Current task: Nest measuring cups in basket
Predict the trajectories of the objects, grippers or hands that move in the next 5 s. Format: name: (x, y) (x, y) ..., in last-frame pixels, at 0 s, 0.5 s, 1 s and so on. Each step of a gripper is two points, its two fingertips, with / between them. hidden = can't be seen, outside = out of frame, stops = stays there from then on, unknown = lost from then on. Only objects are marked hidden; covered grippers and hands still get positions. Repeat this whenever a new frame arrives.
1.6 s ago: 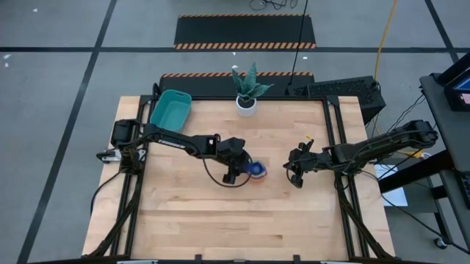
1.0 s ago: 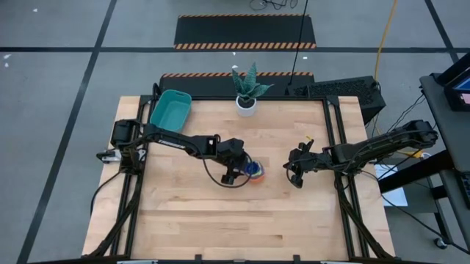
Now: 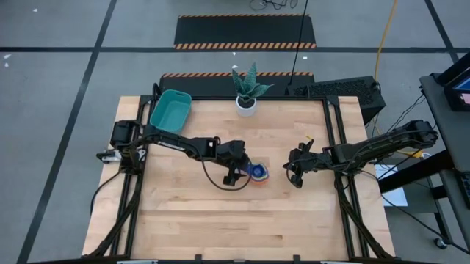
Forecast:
blue measuring cup: (254, 170) (254, 170) (253, 170) (253, 168) (252, 166) (251, 165) (247, 157) (242, 146) (229, 133) (206, 118) (187, 106)
gray measuring cup: (258, 172) (258, 172) (258, 172) (257, 170) (256, 168) (255, 168) (251, 160) (246, 148) (233, 134) (210, 119) (191, 106)
orange measuring cup: (258, 175) (258, 175) (258, 175) (257, 174) (256, 172) (255, 171) (251, 163) (246, 151) (233, 137) (211, 122) (192, 110)
robot's left gripper: (249, 160)/(245, 174) (247, 156)/(243, 173) (246, 161)/(243, 172) (241, 164)/(240, 171) (241, 164)/(240, 170) (241, 165)/(240, 171) (236, 160)/(236, 166) (230, 150)/(231, 156) (216, 135)/(219, 141) (195, 123)/(199, 128) (179, 115)/(184, 119)

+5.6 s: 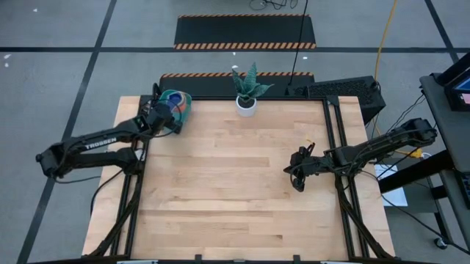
robot's left gripper: (167, 112)/(172, 114) (168, 109)/(173, 111) (168, 114)/(173, 116) (168, 115)/(174, 117) (166, 115)/(176, 118) (168, 110)/(178, 114) (188, 125)/(194, 132) (200, 164)/(200, 164) (194, 179)/(193, 179) (196, 176)/(196, 176) (196, 172)/(196, 172)
robot's right gripper: (283, 170)/(283, 170) (283, 168)/(283, 168) (281, 168)/(281, 168) (281, 168)/(281, 168) (281, 168)/(281, 168) (281, 168)/(281, 168) (278, 167)/(278, 167) (276, 175)/(276, 175) (281, 185)/(281, 185) (289, 186)/(289, 186) (294, 179)/(294, 179)

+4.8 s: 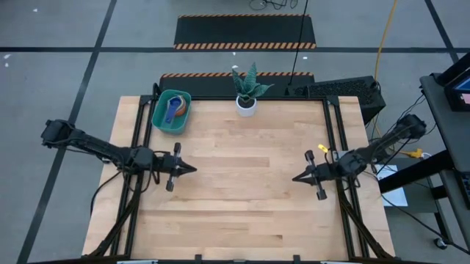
robot's left gripper: (197, 170)/(197, 171) (195, 171)/(195, 171) (194, 165)/(194, 165) (193, 161)/(193, 161) (192, 158)/(192, 158) (189, 159)/(189, 159) (185, 152)/(185, 152) stops
robot's right gripper: (292, 181)/(292, 181) (296, 176)/(296, 176) (295, 169)/(295, 169) (294, 165)/(294, 165) stops

